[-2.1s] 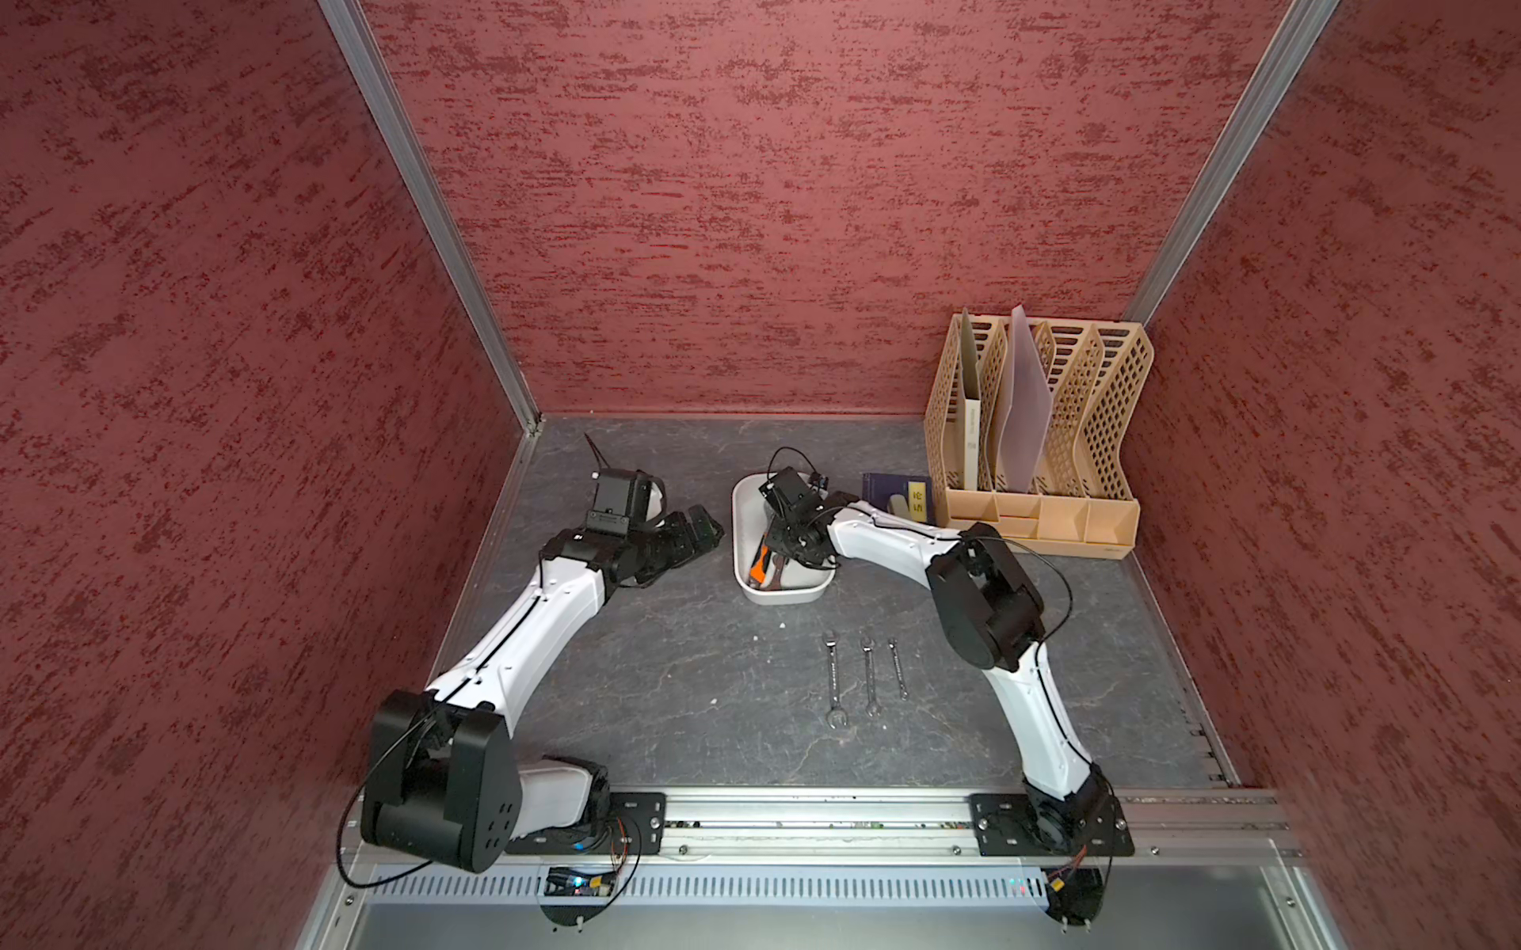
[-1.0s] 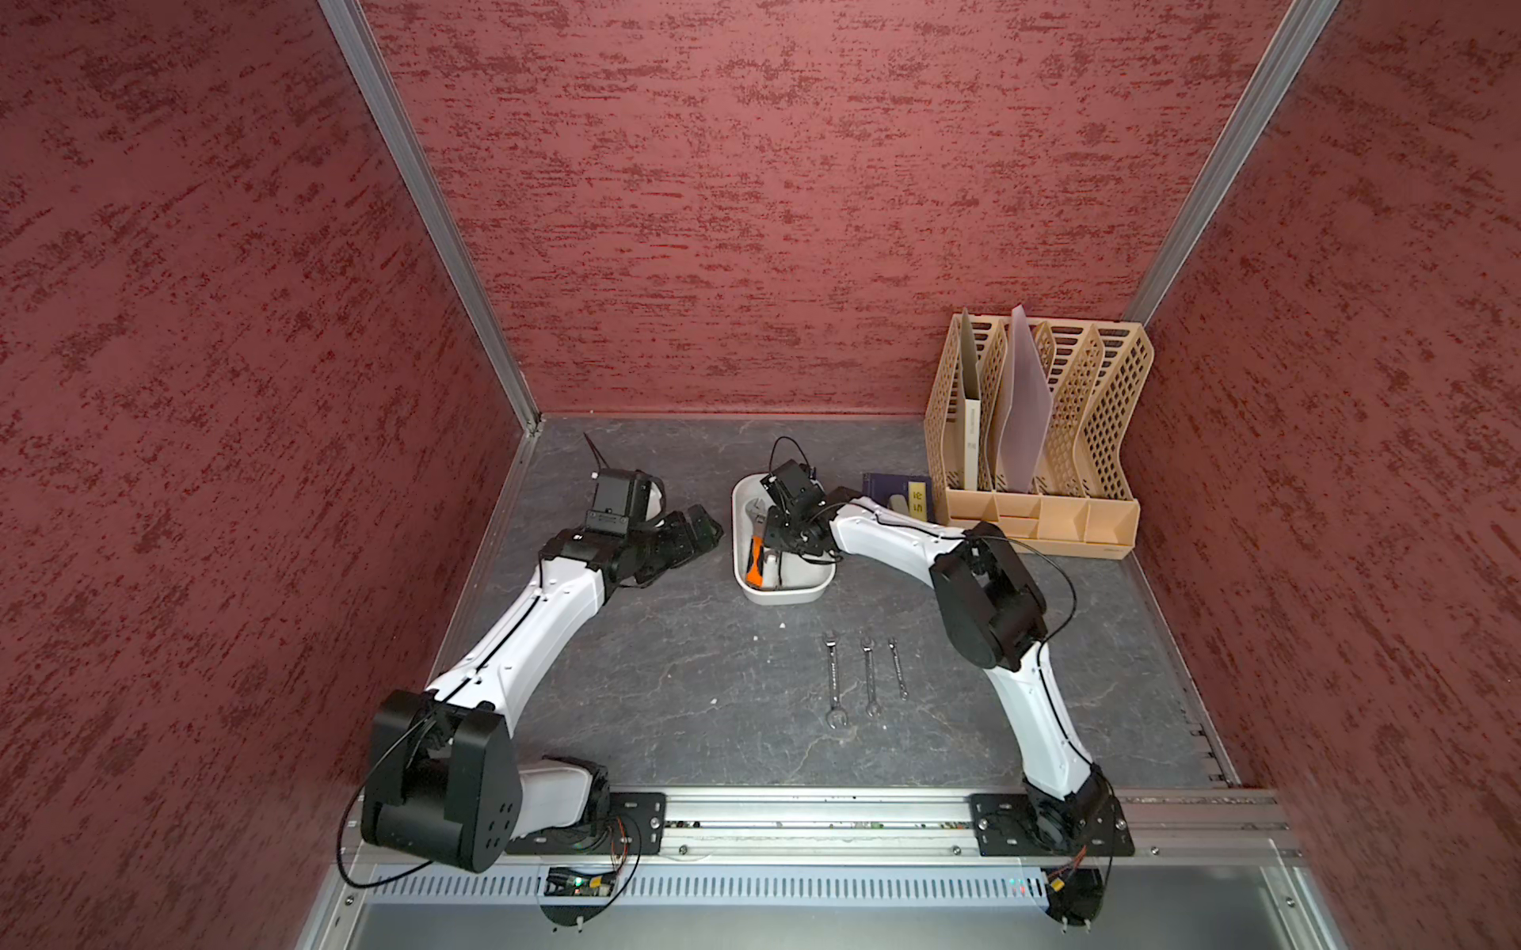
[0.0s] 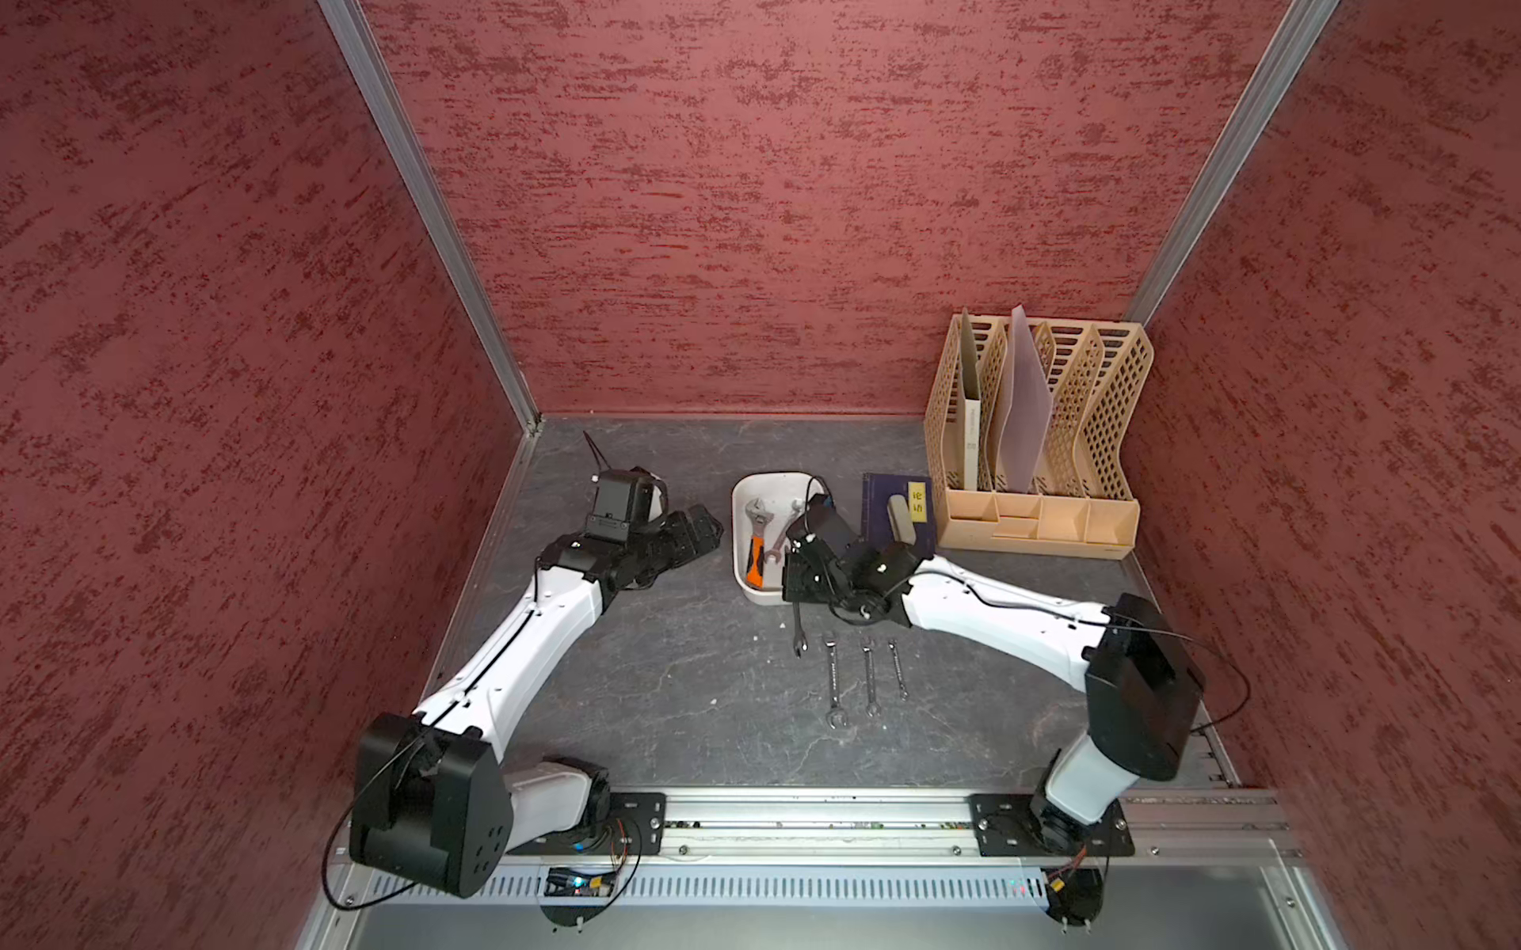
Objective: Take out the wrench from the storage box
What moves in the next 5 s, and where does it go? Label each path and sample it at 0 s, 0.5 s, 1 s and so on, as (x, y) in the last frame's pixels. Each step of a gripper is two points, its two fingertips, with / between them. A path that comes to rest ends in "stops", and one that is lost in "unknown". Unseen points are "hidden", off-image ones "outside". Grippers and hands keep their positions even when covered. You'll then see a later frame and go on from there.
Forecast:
large silver wrench: (796, 598) (806, 679) (803, 686) stops
robot's right gripper: (787, 579)/(790, 579) (795, 660)/(798, 660) (793, 666)/(796, 666) (795, 675)/(805, 675) (798, 694)/(810, 694) (798, 704)/(811, 704) (773, 590)/(787, 588) (742, 555)/(760, 552) (745, 547)/(763, 543) stops

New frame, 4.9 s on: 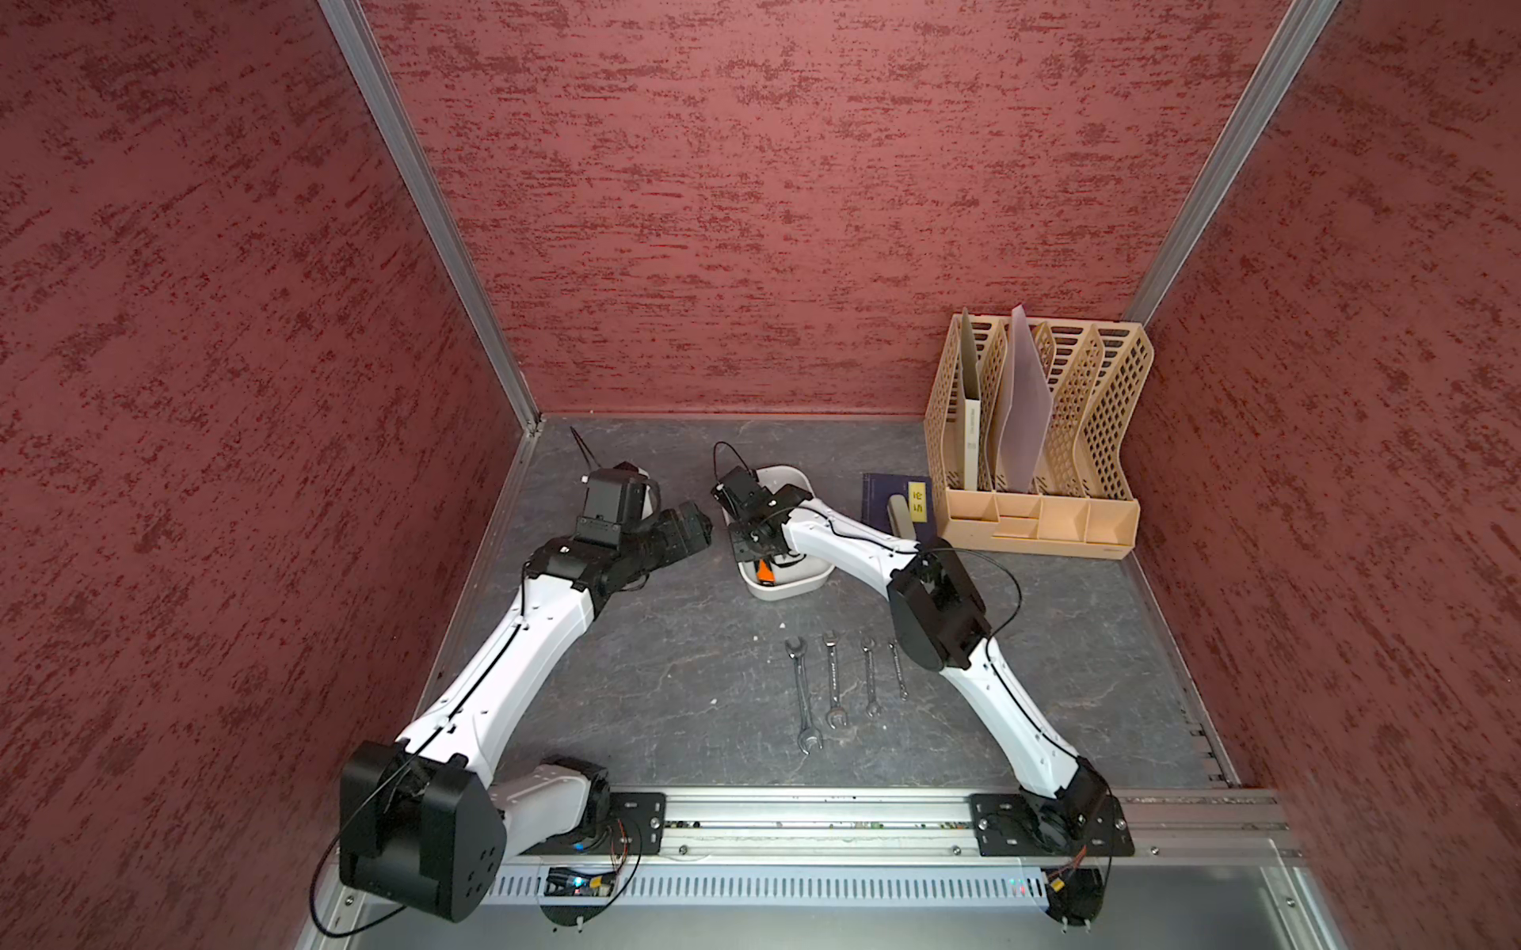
orange-handled adjustable wrench: (758, 539) (763, 537) (769, 530) (770, 510) (756, 565) (760, 652) (756, 667) (760, 689) stops
robot's right gripper: (754, 543)/(765, 541) (757, 540)/(768, 538) (768, 529)/(780, 527) (765, 502)/(777, 501) (749, 547)/(762, 545) (754, 662)/(767, 657) (747, 674)/(760, 669) (750, 692)/(763, 687) (745, 715)/(767, 707) (750, 692)/(771, 683) (767, 523)/(785, 522)

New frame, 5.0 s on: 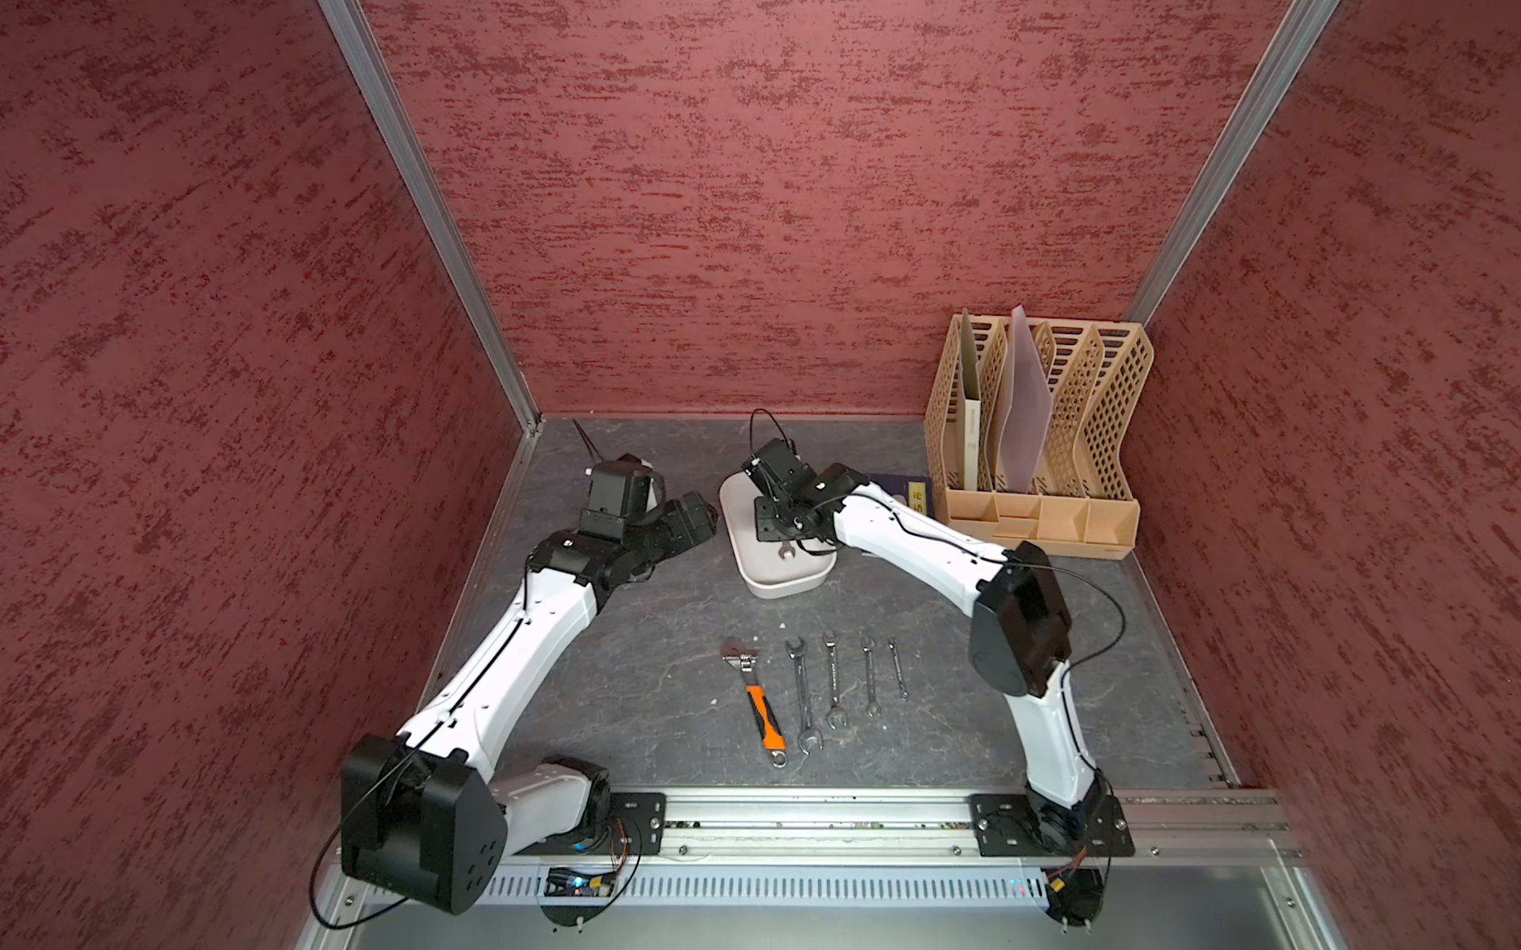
robot's right gripper: (767, 523)/(785, 522) (768, 515)/(786, 513) (781, 516)/(795, 514) (783, 515)/(789, 515) (781, 516)/(786, 516) (779, 502)/(784, 502) (781, 487)/(786, 487) (757, 522)/(773, 514) (774, 537)/(787, 529) stops

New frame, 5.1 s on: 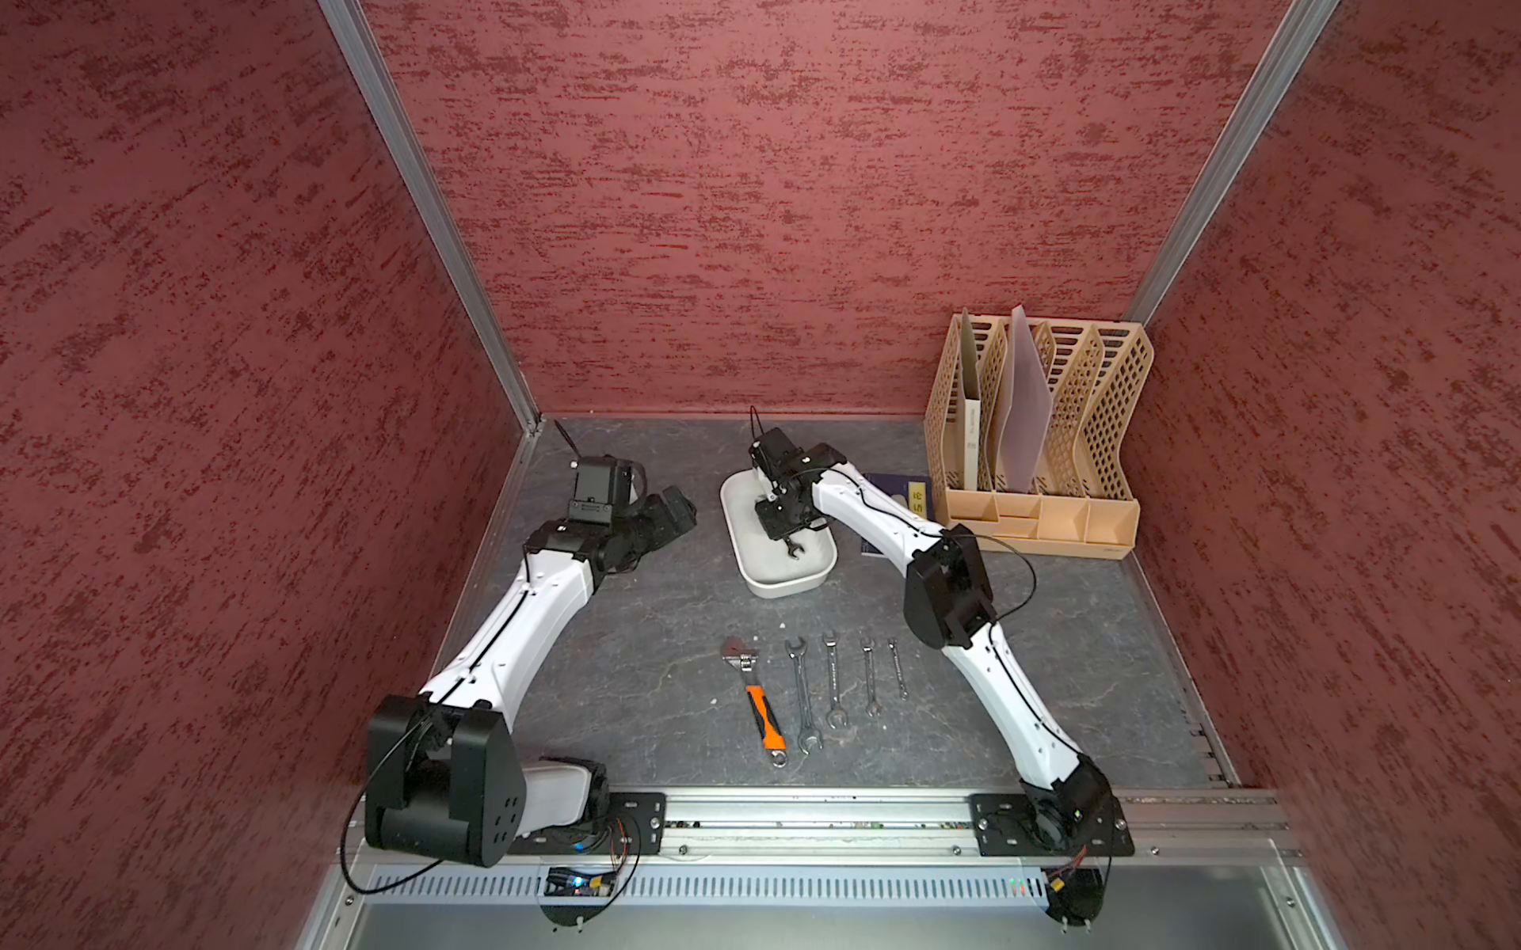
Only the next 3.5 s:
small silver wrench: (782, 525) (794, 511) (842, 556) (923, 656) (927, 680) stops
robot's left gripper: (646, 539)/(693, 509) (645, 539)/(693, 509) (647, 535)/(695, 506) (661, 534)/(710, 509) (656, 536)/(709, 514) (601, 539)/(661, 525) (605, 537)/(660, 538) (599, 529)/(654, 527)
robot's right gripper: (779, 526)/(784, 524) (782, 503)/(787, 501) (833, 542)/(839, 540) (923, 664)/(932, 663) (913, 681)/(934, 676) (901, 573)/(953, 561) (967, 538)/(1025, 539) (962, 530)/(1016, 529)

